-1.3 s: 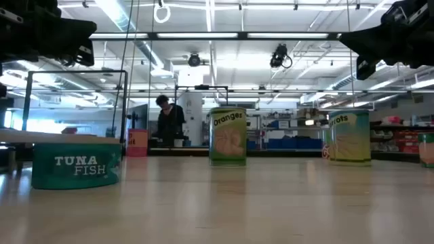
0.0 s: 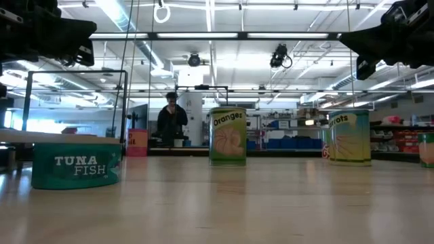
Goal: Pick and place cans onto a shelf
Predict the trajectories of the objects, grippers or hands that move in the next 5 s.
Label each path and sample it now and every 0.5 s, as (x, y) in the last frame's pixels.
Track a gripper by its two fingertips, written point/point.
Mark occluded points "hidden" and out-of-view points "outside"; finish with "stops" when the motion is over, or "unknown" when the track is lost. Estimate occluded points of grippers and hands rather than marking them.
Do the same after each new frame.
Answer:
red and orange fruit can: (137, 142) (137, 142) (137, 142) (137, 142) (137, 142) (137, 142) (137, 142) (137, 142) (137, 142) (138, 142) (149, 142)
robot's left gripper: (95, 27)/(95, 27) (105, 26)/(105, 25) outside outside (149, 57)/(149, 57) (125, 97)/(138, 94) (135, 110)/(149, 108) (130, 120)/(143, 115) (128, 128)/(143, 122) (127, 128)/(138, 126) (141, 131)/(149, 130)

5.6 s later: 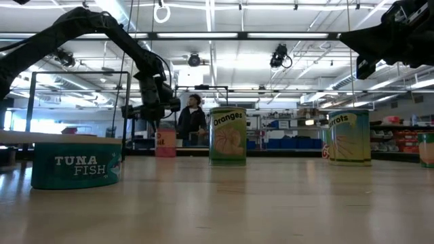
red and orange fruit can: (165, 143) (180, 127) (189, 83) hidden hidden hidden (40, 97) (31, 101) (23, 103) (16, 104) (15, 104)
robot's left gripper: (156, 131)/(157, 131) (171, 115)/(172, 115) (175, 74)/(176, 74) outside outside outside (30, 81)/(31, 80) (27, 86)/(27, 86) (19, 85)/(19, 83) (17, 82)/(15, 76) (83, 24)/(84, 7)
robot's right gripper: (339, 39)/(339, 39) (339, 39)/(339, 39) (339, 39)/(339, 40) (345, 15)/(344, 15) outside outside outside outside outside outside outside

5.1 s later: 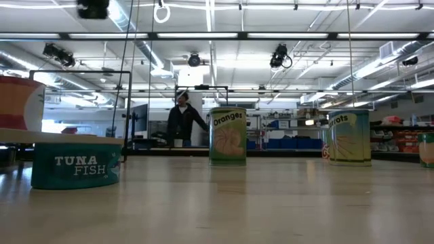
green and red spaghetti can: (334, 144) (334, 144) (334, 144) (334, 144) (334, 144) (330, 142) (291, 95) (262, 64) (248, 115) (246, 134) (246, 137)
robot's left gripper: (113, 12)/outside outside outside outside outside outside outside outside outside outside (229, 36)/outside
robot's right gripper: outside (290, 41)/(288, 46) (303, 86)/(314, 86) (321, 126)/(332, 123) (324, 137)/(330, 134) (319, 130)/(320, 130) (288, 80)/(288, 80) (271, 37)/(270, 37) (251, 93)/(248, 92) (267, 6)/(256, 14) outside/(341, 6)

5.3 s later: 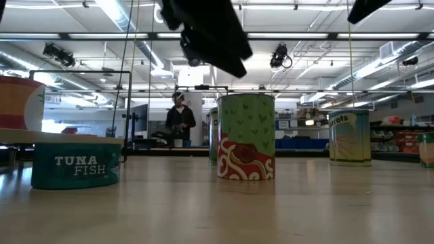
red and orange fruit can: (15, 104) (15, 104) (15, 104) (15, 104) (15, 104) (15, 104) (15, 104) (15, 104) (15, 104) (19, 105) (26, 107)
green and red spaghetti can: (246, 137) (245, 137) (237, 126) (201, 77) (132, 64) (88, 66) (83, 91) (80, 112) stops
robot's left gripper: (242, 73)/(246, 55) (245, 110)/(240, 110) (240, 117)/(240, 117) (204, 20)/(204, 19) (113, 15)/(113, 14) (81, 59)/(80, 59) (80, 87)/(79, 87) (87, 93)/(85, 92) (71, 48)/(73, 35) outside/(2, 80) outside/(13, 101)
robot's right gripper: (370, 10)/(353, 24) (367, 11)/(350, 25) (373, 5)/(349, 16) outside outside outside/(250, 4) outside/(249, 3) outside/(247, 3) outside outside outside

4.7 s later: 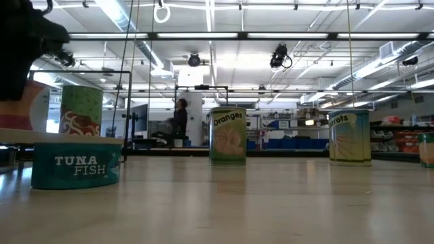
green oranges can: (228, 136) (228, 136) (228, 136) (228, 136) (228, 136) (230, 136) (226, 125) (199, 71) (70, 43) (0, 56) (0, 86)
robot's left gripper: outside/(14, 100) outside/(14, 98) outside (205, 16)/outside (215, 81)/(230, 72) (216, 120)/(229, 112) (215, 118)/(216, 118) (210, 33)/(210, 32) (73, 21)/(73, 21) outside outside
robot's right gripper: outside outside outside/(311, 11) outside/(303, 7) (297, 26)/(298, 36) (292, 35)/(299, 44) (291, 40)/(297, 46) (297, 33)/(295, 46) (266, 6)/(265, 30) outside/(202, 17) outside/(197, 12)

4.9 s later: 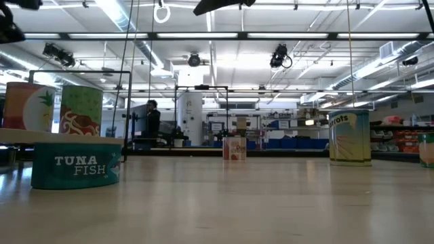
yellow and blue carrots can: (350, 138) (350, 138) (350, 138) (350, 138) (347, 138) (344, 138) (287, 135) (226, 129) (183, 124) (175, 127) (167, 131)
robot's left gripper: outside outside outside outside outside outside outside outside (164, 6)/outside (154, 56)/(138, 28) (155, 119)/(141, 113)
robot's right gripper: outside/(197, 13) outside/(203, 17) (196, 10)/(223, 34) (299, 71)/(313, 68) (339, 115)/(349, 108) (339, 120)/(343, 117) (303, 114)/(304, 115) (229, 99)/(229, 99) (211, 55)/(211, 61) (259, 34)/(259, 45) (278, 29)/(272, 43)

